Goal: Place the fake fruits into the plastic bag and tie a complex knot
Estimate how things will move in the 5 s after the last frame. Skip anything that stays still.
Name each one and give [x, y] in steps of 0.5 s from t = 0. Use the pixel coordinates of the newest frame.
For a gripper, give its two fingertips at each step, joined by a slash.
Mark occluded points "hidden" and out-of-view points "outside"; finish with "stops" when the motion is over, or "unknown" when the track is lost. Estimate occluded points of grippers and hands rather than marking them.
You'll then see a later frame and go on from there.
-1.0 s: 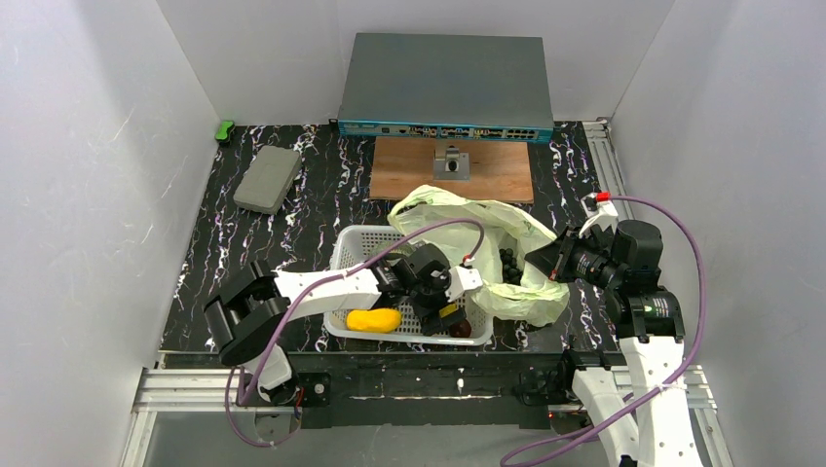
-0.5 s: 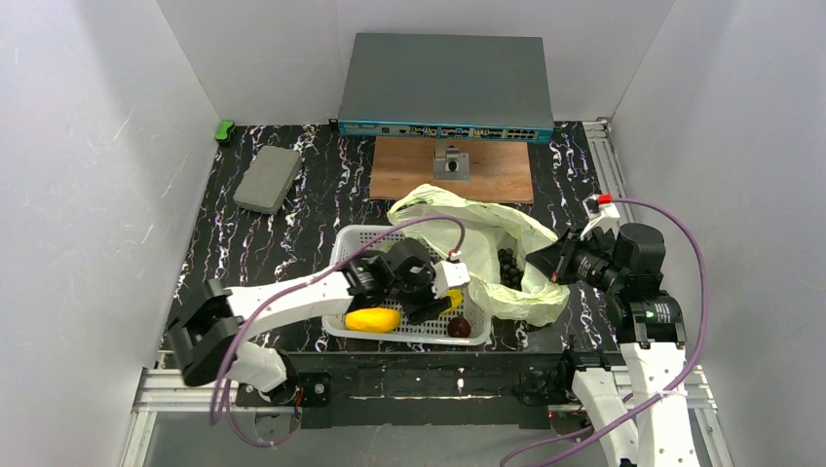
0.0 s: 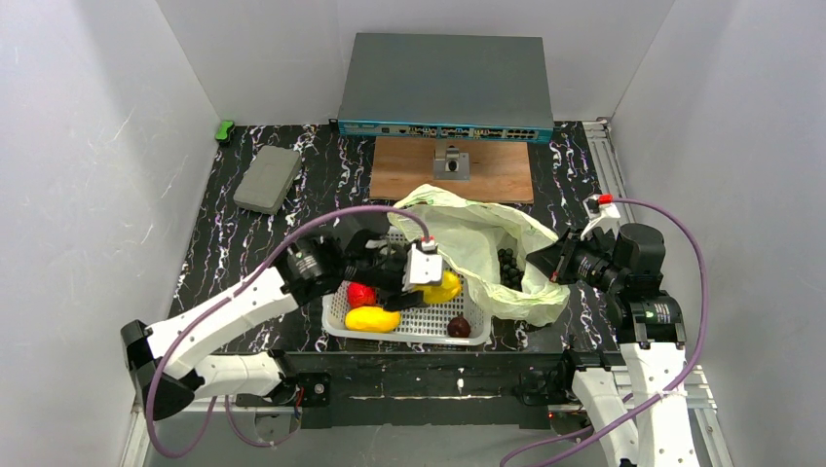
yellow starfruit: [440, 286] [495, 251] [505, 240] [510, 233] stops
red round fruit: [361, 294] [361, 294] [361, 294] [361, 294] [362, 294] [363, 294] [374, 290] [428, 268] [482, 247] [505, 243] [503, 246]
robot's left gripper: [431, 279]/[429, 302] [487, 237]/[485, 257] [500, 210]/[498, 250] [416, 167]/[431, 214] [348, 254]/[358, 287] [361, 267]/[365, 295] [362, 278]/[363, 301] [355, 241]/[358, 263] [489, 222]/[489, 244] [495, 192]/[503, 232] [411, 166]/[429, 203]
robot's right gripper: [530, 254]/[530, 254] [532, 253]/[532, 253] [540, 248]/[540, 248] [539, 249]/[539, 249] [539, 249]/[539, 249] [538, 249]/[538, 249] [537, 249]/[537, 249] [539, 248]/[539, 248] [539, 248]/[539, 248] [547, 247]/[547, 247] [548, 245]/[548, 245]

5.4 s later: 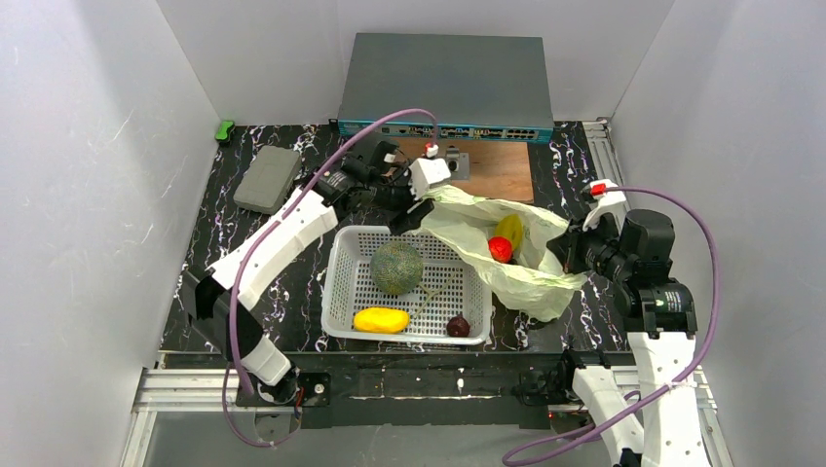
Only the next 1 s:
pale green plastic bag: [505, 250] [513, 229] [515, 226]
robot's left gripper: [413, 203]/[420, 223] [458, 190]/[458, 190] [452, 190]/[452, 190]
robot's right gripper: [550, 242]/[550, 242] [526, 206]/[559, 194] [550, 251]/[590, 228]

